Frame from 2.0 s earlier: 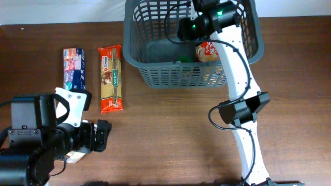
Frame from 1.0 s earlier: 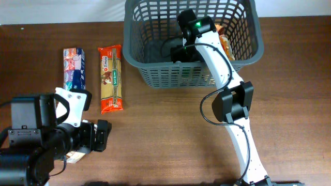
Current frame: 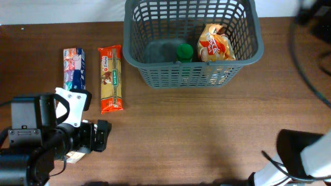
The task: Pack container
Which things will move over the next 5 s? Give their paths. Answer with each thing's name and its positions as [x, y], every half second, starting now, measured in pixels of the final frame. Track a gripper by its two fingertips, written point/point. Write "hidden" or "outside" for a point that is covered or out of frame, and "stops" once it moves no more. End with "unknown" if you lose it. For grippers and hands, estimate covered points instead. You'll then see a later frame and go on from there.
blue tissue multipack: [74, 79] [74, 79] [74, 79] [74, 79] [74, 79] [74, 79] [74, 79] [75, 79] [76, 79] [72, 63] [129, 36]
robot's left gripper: [77, 123]/[110, 127] [75, 126]/[109, 130] [75, 125]/[109, 129] [90, 114]/[121, 119] [66, 89]/[100, 88] [40, 65]/[68, 58] [62, 71]/[85, 67] [69, 83]/[90, 78] [77, 82]/[83, 81] [75, 64]/[76, 64] outside
robot's right gripper: [308, 0]/outside outside [326, 90]/outside stops

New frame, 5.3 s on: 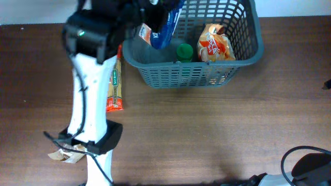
blue tissue multipack: [163, 21] [171, 30] [177, 37] [175, 44] stops
orange spaghetti packet: [111, 79] [111, 79] [111, 79] [111, 79] [111, 79] [111, 79] [111, 79] [111, 79] [111, 79] [113, 77] [108, 43]
robot's left gripper: outside/[175, 1] [176, 28]/[177, 29] [175, 48]/[176, 49] [166, 31]/[186, 42] [100, 8]/[135, 23] [58, 40]/[90, 37] [88, 65]/[112, 63] [102, 75]/[125, 74] [106, 87]/[127, 86] [114, 84]/[115, 84] [94, 23]/[95, 23]

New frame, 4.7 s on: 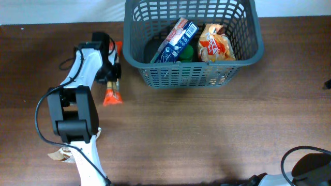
orange spaghetti packet: [114, 73] [104, 17] [171, 15] [189, 27] [193, 38] [194, 43] stops
robot's left gripper: [114, 79]/[114, 79] outside [188, 1]/[189, 2] [188, 25]/[188, 25] [177, 27]/[194, 45] outside/[174, 18] [71, 17]/[111, 23] [35, 79]/[70, 58] [66, 143]/[72, 109] [82, 153]/[75, 125] [80, 161]/[74, 135]

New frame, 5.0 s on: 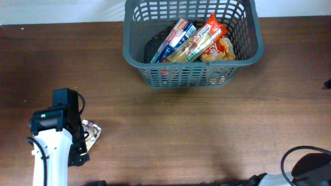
crumpled beige snack pouch: [77, 143] [77, 143] [77, 143] [77, 143] [77, 143] [77, 143] [78, 143] [79, 141] [77, 117] [83, 23] [125, 23]
robot's left gripper: [81, 161]/[75, 134] [81, 159]/[72, 134] [83, 157]/[75, 133] [85, 155]/[79, 132] [85, 150]/[80, 127] [87, 155]/[83, 132] [87, 154]/[83, 134] [85, 144]/[85, 143] [76, 117]/[76, 115] [90, 11]/[92, 12] [162, 8]/[164, 8]

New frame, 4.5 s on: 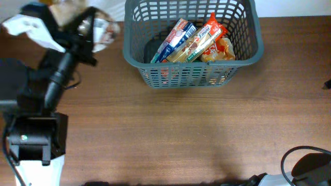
crumpled beige snack pouch: [83, 23] [125, 23] [166, 22] [171, 30] [155, 42] [151, 44] stops
robot's left gripper: [90, 11]/[92, 12] [162, 8]/[164, 8] [174, 6]/[176, 7] [173, 28]/[176, 28] [150, 28]/[175, 29] outside [53, 62]/[95, 60] [37, 134]/[80, 131] [64, 152]/[98, 151] [91, 147]/[120, 147] [92, 123]/[123, 127]

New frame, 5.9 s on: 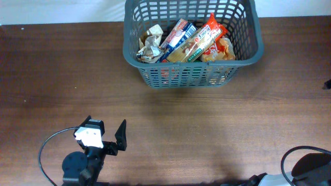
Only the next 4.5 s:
robot's left gripper: [96, 118]/[123, 121] [93, 114]/[121, 117] [87, 116]/[114, 115] [88, 117]/[116, 117] stops
robot's right gripper: [326, 89]/outside [326, 89]/outside [326, 89]/outside [326, 89]/outside [326, 89]/outside [326, 89]/outside [326, 89]/outside [326, 89]/outside outside outside

